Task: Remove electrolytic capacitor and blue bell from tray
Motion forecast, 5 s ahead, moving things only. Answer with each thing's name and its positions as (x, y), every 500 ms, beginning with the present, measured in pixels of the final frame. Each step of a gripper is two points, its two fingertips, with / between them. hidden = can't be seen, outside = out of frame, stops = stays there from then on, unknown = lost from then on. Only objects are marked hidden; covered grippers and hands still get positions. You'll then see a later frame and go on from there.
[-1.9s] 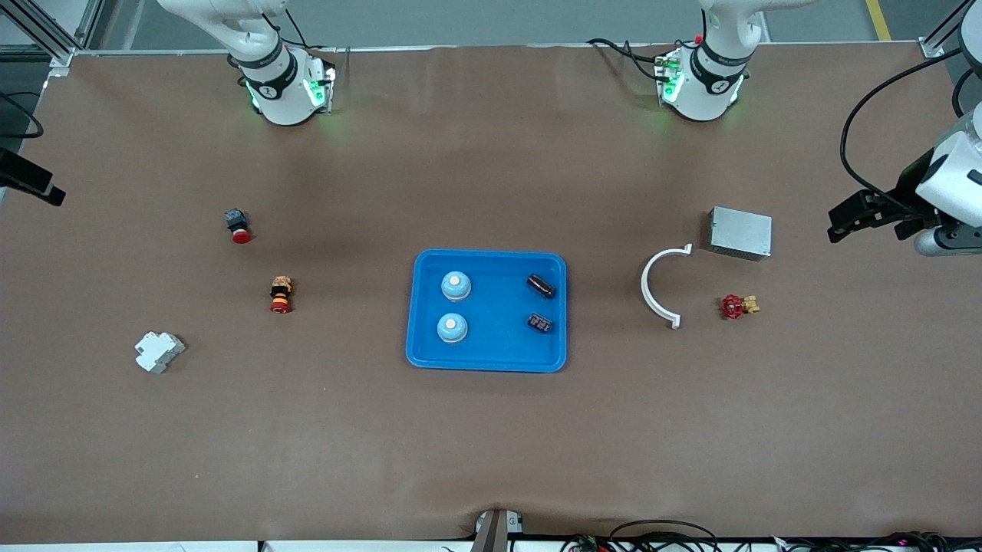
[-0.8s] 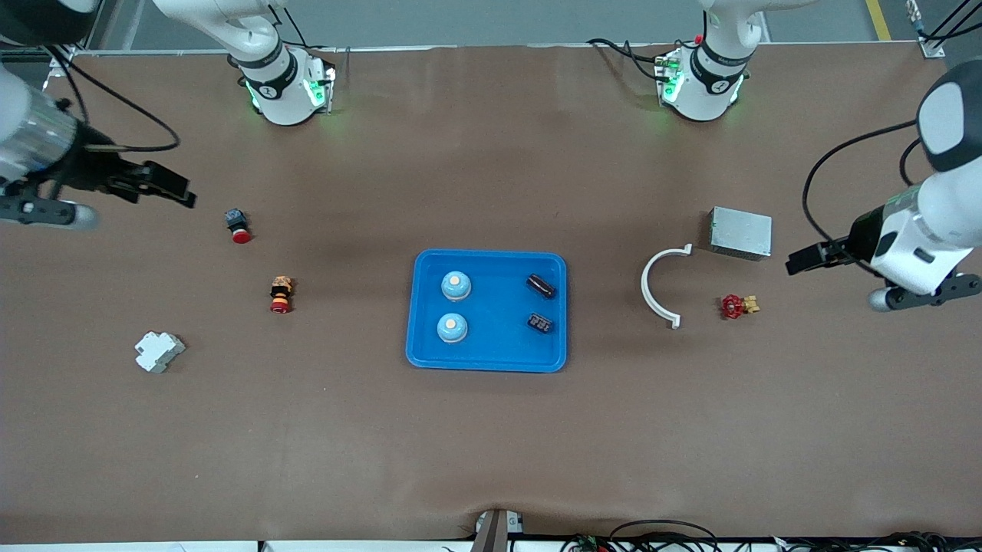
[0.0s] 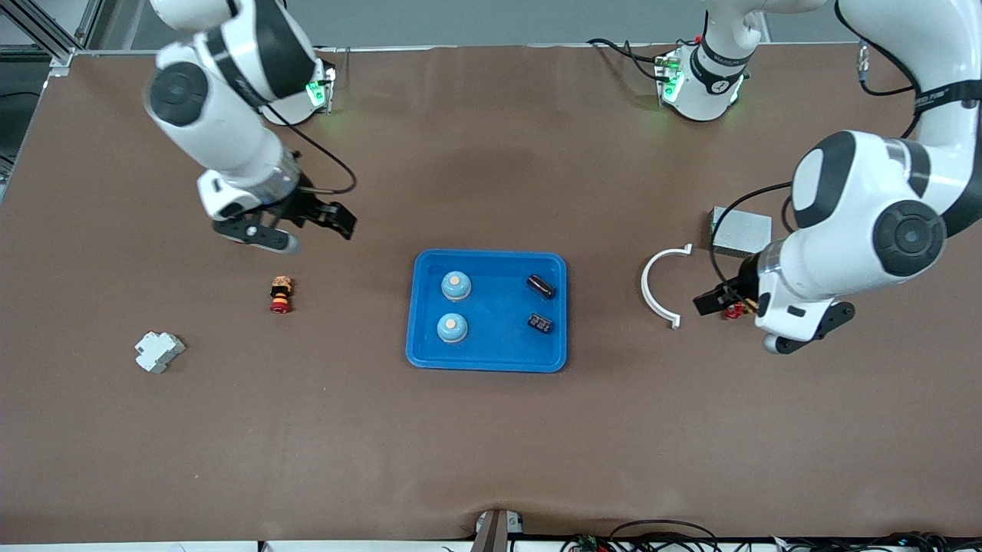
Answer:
blue bell: (456, 285) (456, 285) (456, 285) (456, 285) (456, 285) (456, 285) (456, 285) (456, 285) (453, 286) (409, 291) (336, 296)
robot's left gripper: (701, 302)/(744, 279) (645, 330)/(673, 293) (581, 341)/(596, 299) (539, 337)/(553, 298) (538, 342)/(552, 304) (532, 339)/(547, 303) (532, 343)/(548, 308) (531, 346)/(546, 311) (531, 344)/(544, 313) (533, 336)/(538, 324) (531, 341)/(536, 328)
robot's right gripper: (300, 222)/(344, 233) (371, 240)/(411, 254) (408, 257)/(444, 273) (423, 270)/(458, 287) (430, 276)/(464, 293) (431, 278)/(465, 295) (435, 275)/(469, 292) (440, 278)/(466, 291) (443, 280)/(465, 291) (404, 285)/(429, 296) (317, 294)/(345, 300)

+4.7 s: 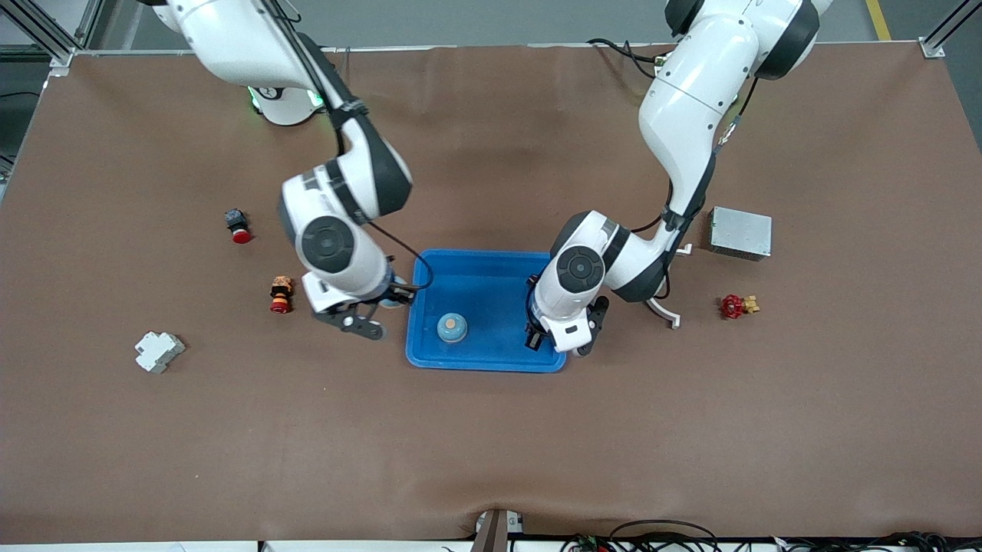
blue bell: (390, 293) (314, 295) (250, 297) (215, 304) (220, 308) (231, 309) stops
robot's left gripper: (532, 337)/(538, 324) (534, 341)/(540, 328) (589, 323)/(599, 310) (665, 307)/(677, 297) (706, 301)/(721, 295) (700, 312)/(715, 307) (709, 323)/(723, 318) (704, 328)/(718, 323) (699, 329)/(713, 323) (696, 330)/(717, 322) (690, 337)/(729, 322)
robot's right gripper: (378, 288)/(405, 297) (293, 294)/(321, 298) (229, 299)/(256, 297) (190, 306)/(217, 303) (202, 311)/(228, 308) (219, 310)/(243, 307) (219, 313)/(242, 309) (211, 314)/(247, 309) (230, 310)/(269, 309) (317, 295)/(358, 305) (379, 295)/(418, 310)

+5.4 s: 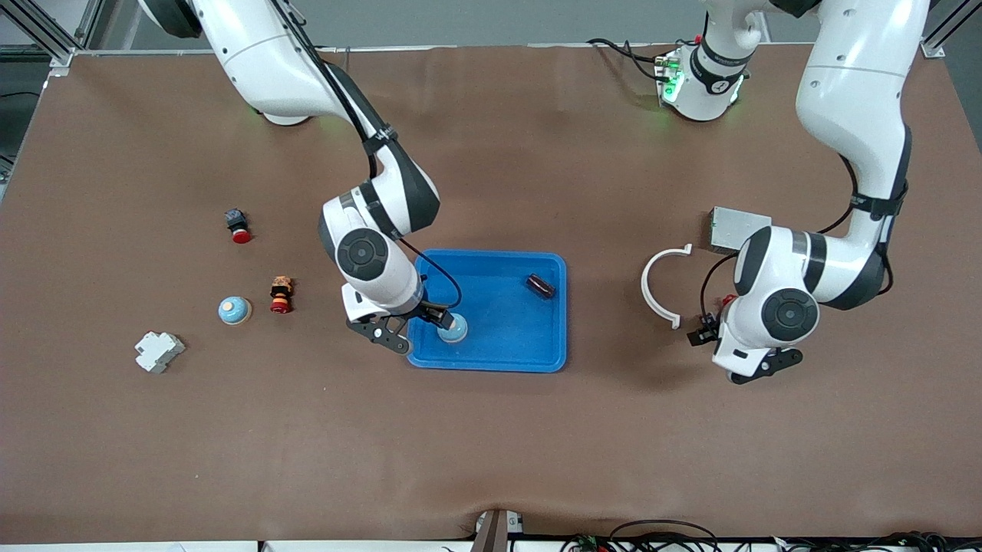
blue bell: (451, 327) (451, 327) (451, 327) (451, 327) (451, 327) (448, 327) (367, 341) (287, 357) (245, 368) (221, 367) (212, 365)
robot's left gripper: (700, 335)/(740, 319) (699, 321)/(741, 299) (666, 309)/(702, 277) (613, 296)/(643, 259) (557, 301)/(578, 261) (543, 318)/(556, 278) (531, 310)/(547, 274) (527, 306)/(544, 270) (531, 306)/(548, 272) (532, 306)/(548, 272) (534, 302)/(543, 283)
robot's right gripper: (403, 304)/(441, 322) (422, 312)/(457, 332) (431, 316)/(466, 335) (433, 319)/(464, 336) (439, 322)/(461, 335) (436, 315)/(459, 329) (351, 343)/(379, 351) (270, 362)/(299, 363) (226, 373)/(254, 369) (203, 372)/(229, 366) (194, 372)/(220, 365)

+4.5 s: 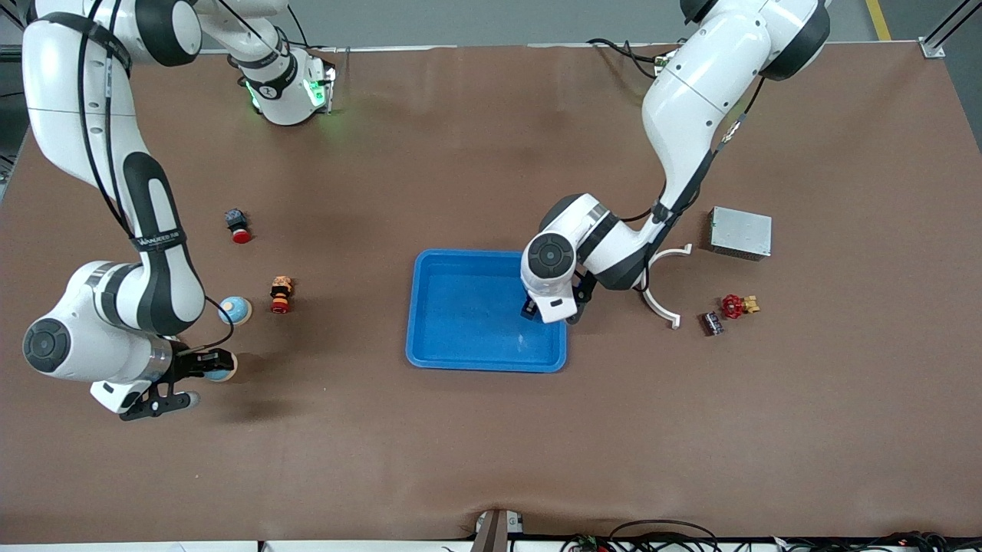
dark brown cylindrical capacitor: hidden hidden hidden hidden (657, 285) (720, 284) (783, 295) (786, 312) (787, 323) stops
robot's left gripper: (532, 306)/(548, 272) (534, 301)/(542, 284) (537, 301)/(543, 290) (566, 311)/(572, 300) (626, 294)/(636, 282) (720, 287)/(732, 279) (780, 300)/(794, 295) (784, 318)/(797, 314) (784, 326)/(798, 323) stops
robot's right gripper: (203, 372)/(229, 366) (194, 372)/(220, 365) (194, 373)/(220, 366) (198, 373)/(224, 366) (200, 371)/(225, 364) (202, 370)/(227, 363) (194, 371)/(232, 360) (194, 372)/(232, 361) (195, 374)/(235, 365) (172, 362)/(216, 355) (139, 321)/(188, 315)

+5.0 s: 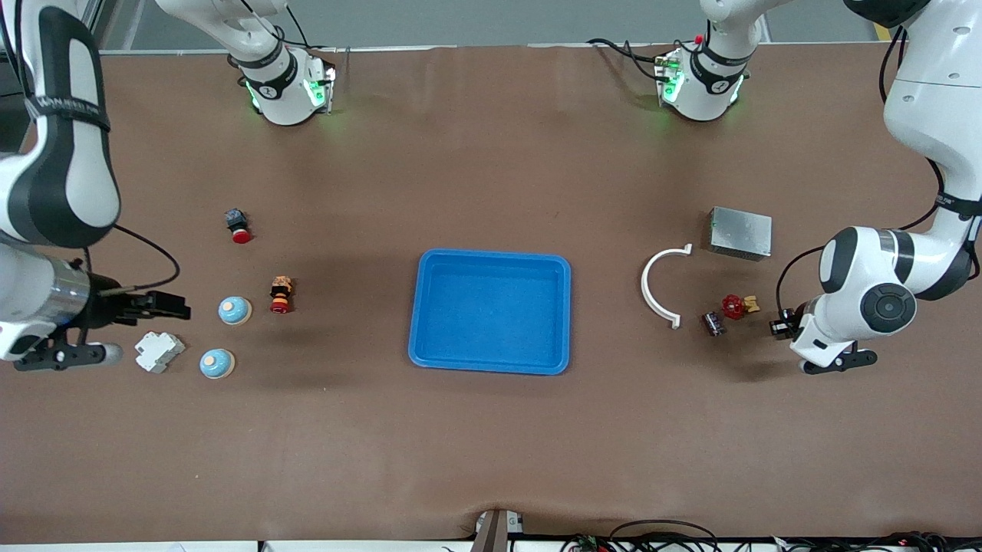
robot's left gripper: (783, 327)/(796, 324) (780, 326)/(793, 323) (773, 329)/(806, 322) (789, 320)/(832, 311) (849, 284)/(895, 278) (884, 261)/(935, 252) (918, 258)/(973, 248) (917, 261)/(976, 253) (893, 246)/(955, 240) (883, 237)/(944, 232) (858, 232)/(919, 232)
robot's right gripper: (138, 320)/(187, 314) (89, 279)/(145, 273) (59, 249)/(119, 244) (53, 236)/(112, 231) (37, 213)/(98, 208) (32, 202)/(94, 197) (34, 203)/(96, 197) (36, 204)/(98, 199) stops

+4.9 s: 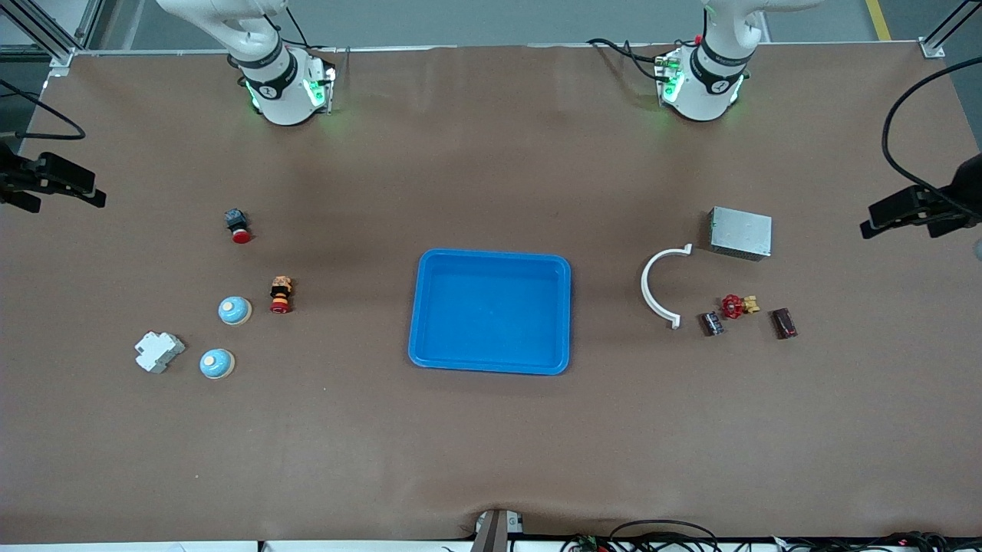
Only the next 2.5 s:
robot's left gripper: (865, 233)/(927, 232) (837, 221)/(898, 220) stops

